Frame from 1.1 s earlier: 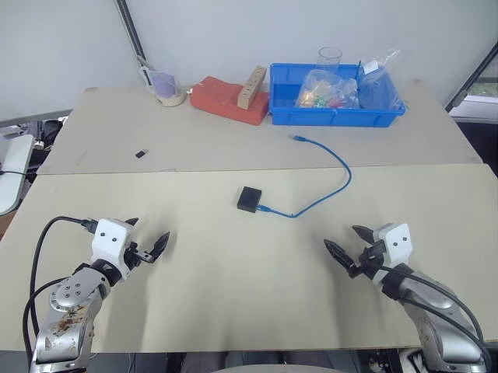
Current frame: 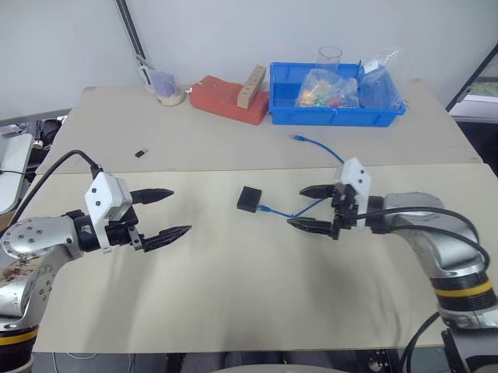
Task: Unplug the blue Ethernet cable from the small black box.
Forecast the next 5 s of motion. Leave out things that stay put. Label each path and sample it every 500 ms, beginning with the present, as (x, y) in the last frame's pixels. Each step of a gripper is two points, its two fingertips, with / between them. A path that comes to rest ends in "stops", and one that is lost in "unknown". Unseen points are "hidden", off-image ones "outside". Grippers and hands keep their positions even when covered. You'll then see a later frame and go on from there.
small black box: (249, 199) (249, 200) (249, 200) (236, 176) (224, 173) (225, 171) (230, 182) (233, 185) (235, 188) stops
blue Ethernet cable: (313, 181) (313, 180) (314, 180) (308, 162) (302, 160) (302, 159) (308, 166) (310, 168) (310, 169) stops
left gripper: (174, 192)/(191, 226) (179, 199)/(197, 234) (182, 206)/(199, 240) (199, 182)/(212, 194) (216, 173)/(230, 186) (222, 174)/(228, 180) (228, 184)/(232, 191) (230, 186)/(233, 194) (231, 188)/(234, 197) stops
right gripper: (299, 193)/(286, 221) (277, 198)/(269, 216) (264, 205)/(261, 211) (254, 176)/(255, 183) (244, 172)/(246, 180) (244, 169)/(246, 178) (261, 159)/(260, 194) (251, 180)/(251, 198) (251, 183)/(250, 200) (251, 185)/(250, 201) (252, 188)/(250, 202)

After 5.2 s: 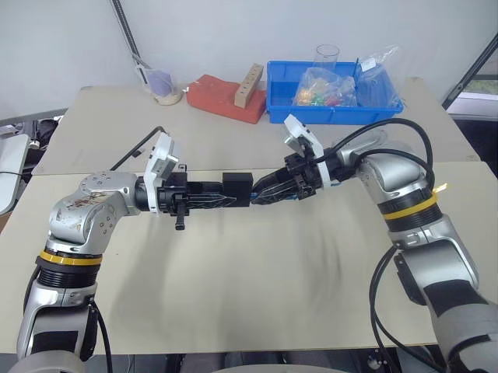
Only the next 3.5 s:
small black box: (237, 190) (237, 188) (238, 190) (230, 192) (218, 190) (213, 186) (218, 195) (222, 204)
blue Ethernet cable: (313, 172) (313, 172) (314, 173) (321, 182) (327, 191) stops
left gripper: (233, 190)/(237, 199) (234, 188)/(237, 197) (234, 190)/(237, 200) (226, 192)/(230, 201) (216, 191)/(221, 199) (212, 187)/(219, 193) (187, 191)/(202, 206) (161, 196)/(184, 219)
right gripper: (252, 190)/(251, 202) (253, 191)/(250, 205) (254, 193)/(251, 205) (269, 206)/(266, 216) (279, 201)/(271, 217) (273, 169)/(255, 195) (288, 170)/(272, 196) (300, 171)/(285, 198)

